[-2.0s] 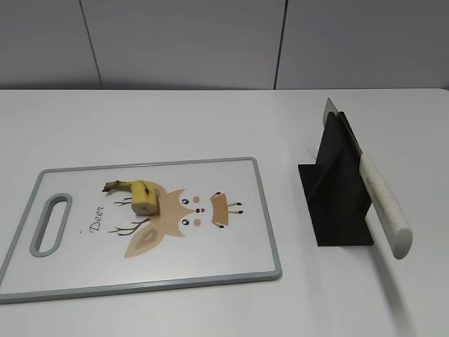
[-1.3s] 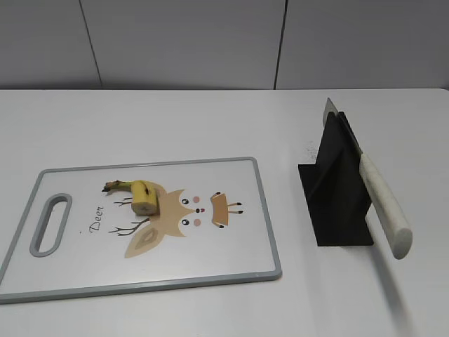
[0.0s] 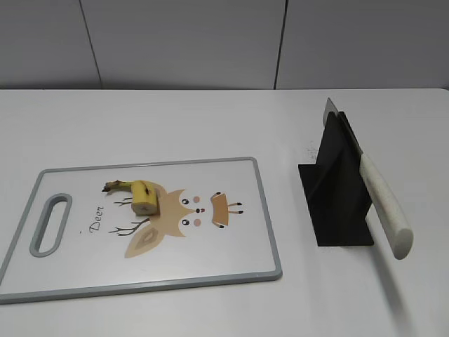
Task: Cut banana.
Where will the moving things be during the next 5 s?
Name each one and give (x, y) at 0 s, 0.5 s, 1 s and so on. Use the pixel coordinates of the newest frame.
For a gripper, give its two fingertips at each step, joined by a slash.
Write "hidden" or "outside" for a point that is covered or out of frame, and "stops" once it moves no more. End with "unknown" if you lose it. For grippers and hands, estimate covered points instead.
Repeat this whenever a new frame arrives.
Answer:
white-handled knife: (367, 176) (367, 176) (367, 176) (367, 176) (367, 176) (366, 174) (376, 166) (383, 150) (393, 107) (371, 61) (349, 15)
robot's right gripper: outside (404, 191)/outside (373, 196)/(427, 191) (358, 212)/(405, 209) (360, 220)/(396, 219) (368, 221)/(383, 221) (379, 203)/(395, 204) (385, 177)/(402, 178) (394, 125)/(411, 125) (399, 82)/(416, 82) (364, 29)/(378, 27)

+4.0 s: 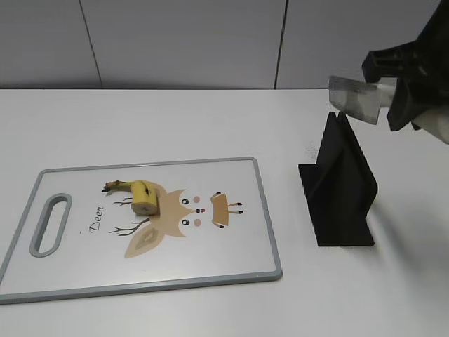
white-handled knife: (393, 107) (371, 61) (349, 15) (303, 29) (256, 43) (210, 58) (168, 79) (161, 85) (161, 113) (164, 143) (172, 163)
robot's left gripper: outside outside outside outside outside outside/(19, 44) (78, 53)/(77, 95) (86, 84)/(85, 97) (88, 125)/(88, 126) (95, 158)/(95, 159) (106, 176)/(106, 177)
robot's right gripper: (394, 125)/(411, 125) (399, 82)/(416, 82) (364, 29)/(378, 27) (346, 18)/(356, 9) (308, 58)/(313, 48) (266, 68)/(267, 58) (238, 82)/(236, 72) (230, 90)/(228, 80) (228, 119)/(226, 111) (229, 145)/(228, 137) (236, 165)/(234, 157)

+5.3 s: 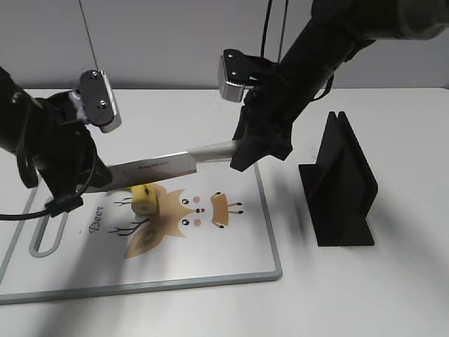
white-handled knife: (173, 164) (173, 168) (173, 174) (175, 183) (176, 189) (177, 189) (175, 179) (174, 170) (171, 162) (177, 155) (171, 136)
banana slice: (145, 204) (145, 204) (145, 204) (145, 205) (146, 205) (146, 204) (143, 196) (140, 189) (136, 182) (142, 177) (137, 156)
robot's left gripper: (108, 178)/(108, 180) (109, 180)/(110, 181) (111, 185)/(111, 187) (114, 195)/(114, 196) (117, 201)/(117, 202) (118, 205)/(118, 207) (116, 205)/(116, 206) (109, 185)/(109, 186) (105, 177)/(105, 178) (96, 138)/(102, 182) (36, 70)/(67, 112)
robot's right gripper: (235, 167)/(234, 159) (235, 173)/(234, 165) (235, 178)/(234, 170) (236, 187)/(235, 179) (238, 201)/(237, 193) (238, 200)/(237, 191) (237, 189)/(236, 181) (235, 169)/(234, 161) (235, 164)/(233, 156) (238, 158)/(237, 150) (242, 138)/(240, 130)

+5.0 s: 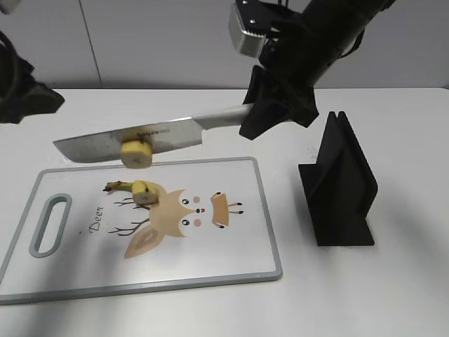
white-handled knife: (170, 134) (184, 114) (209, 117) (236, 127) (267, 128) (305, 128) (345, 129) (385, 131) (393, 140) (381, 158) (373, 171)
banana slice: (136, 154) (142, 129) (158, 123) (184, 122) (214, 112) (254, 104) (298, 101) (342, 97) (350, 108) (343, 120) (310, 145)
robot's left gripper: (27, 66)/(60, 108) outside outside outside stops
robot's right gripper: (242, 135)/(240, 127) (256, 135)/(257, 127) (269, 149)/(273, 140) (291, 170)/(297, 162) (302, 165)/(311, 158) (353, 152)/(366, 149) (414, 151)/(430, 152) (415, 178)/(430, 180) (394, 187)/(409, 188) (386, 196)/(401, 198) (371, 213)/(385, 215)

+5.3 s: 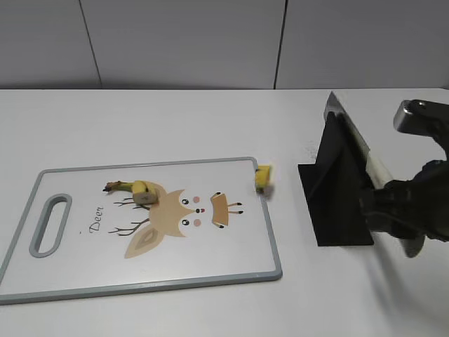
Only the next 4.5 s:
white-handled knife: (371, 168) (369, 173) (368, 177) stops
banana slice: (263, 178) (249, 176) (239, 175) stops
robot's right gripper: (369, 223)/(394, 226) (367, 190)/(423, 196) (434, 195)/outside outside outside outside stops

